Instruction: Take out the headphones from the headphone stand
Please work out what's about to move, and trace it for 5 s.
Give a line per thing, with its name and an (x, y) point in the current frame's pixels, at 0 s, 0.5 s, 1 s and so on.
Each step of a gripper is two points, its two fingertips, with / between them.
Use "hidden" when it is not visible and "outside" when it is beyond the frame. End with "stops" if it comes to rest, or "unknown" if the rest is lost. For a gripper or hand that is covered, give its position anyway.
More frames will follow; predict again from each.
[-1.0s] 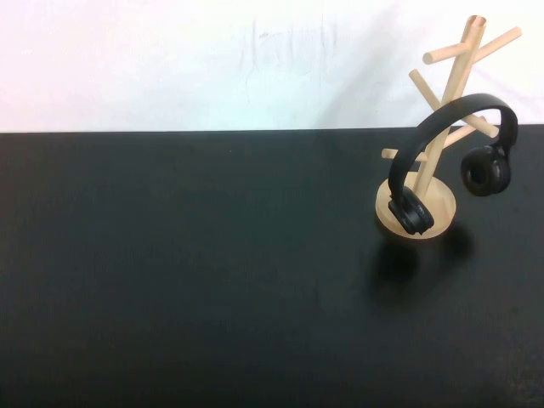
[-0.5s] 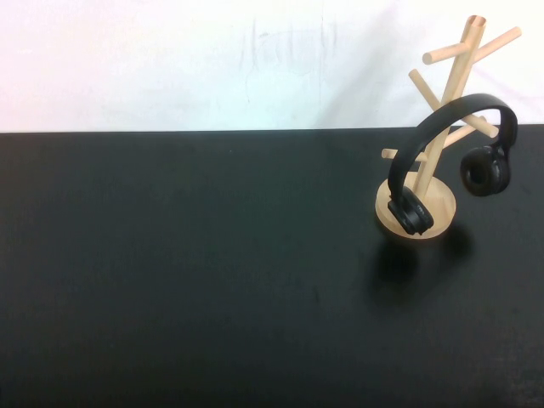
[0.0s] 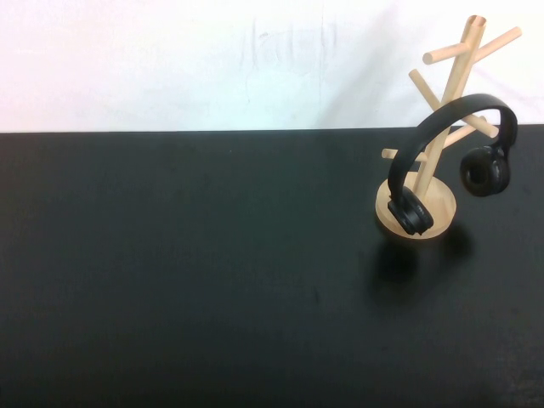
black headphones: (453, 164) (454, 164) (455, 164) (455, 163) (455, 164) (455, 164) (453, 164) (463, 164) (468, 181) (443, 227) (418, 272)
black robot gripper: outside outside outside outside (462, 164)/(487, 187) (414, 142)/(442, 166) (392, 137)/(419, 164) (397, 135)/(419, 157) (398, 157)/(411, 163) (365, 212)/(380, 212) (333, 267)/(350, 262)

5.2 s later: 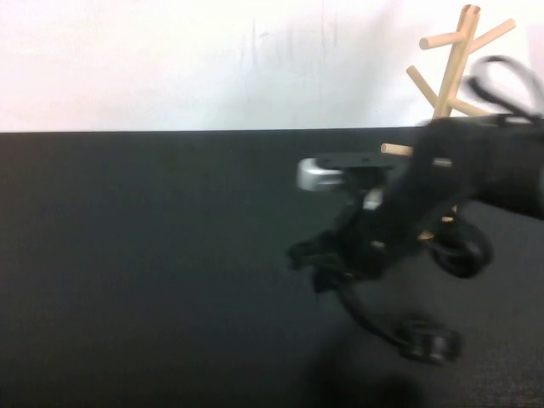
black headphones: (408, 291) (386, 288) (364, 286) (347, 284) stops
black robot gripper: (320, 289)/(337, 281) (302, 285)/(323, 275) (285, 281)/(309, 269) (277, 262)/(304, 250) (421, 274)/(447, 261) (513, 285)/(538, 272) outside outside outside outside outside

